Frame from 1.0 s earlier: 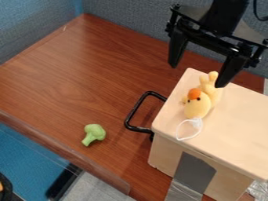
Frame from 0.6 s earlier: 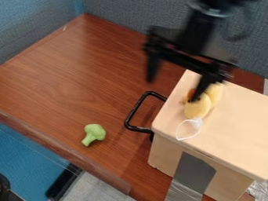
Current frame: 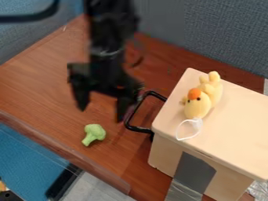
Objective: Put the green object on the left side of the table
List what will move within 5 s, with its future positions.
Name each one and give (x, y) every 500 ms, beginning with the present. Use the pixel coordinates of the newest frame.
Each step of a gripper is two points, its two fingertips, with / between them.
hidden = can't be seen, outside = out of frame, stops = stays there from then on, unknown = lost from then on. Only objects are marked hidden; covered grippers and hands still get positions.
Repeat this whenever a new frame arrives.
green toy broccoli: (94, 134) (94, 134) (94, 134) (94, 134) (102, 114) (113, 89) (115, 84) (115, 84) (115, 84) (114, 78) (114, 67)
black robot gripper: (82, 110)/(119, 122) (76, 124)/(109, 134) (79, 127)/(110, 138) (77, 135)/(108, 147) (80, 136)/(102, 145) (86, 135)/(94, 138) (94, 98)/(110, 103) (96, 79)/(120, 87) (99, 81)/(126, 90) (103, 78)/(129, 85) (103, 67)/(126, 73)

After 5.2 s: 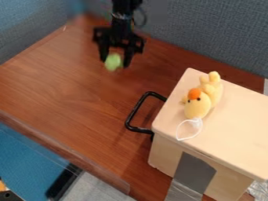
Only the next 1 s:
green toy broccoli: (114, 62) (100, 61) (92, 60)
black robot gripper: (103, 62)/(126, 68) (90, 61)/(112, 65) (82, 60)/(103, 63)

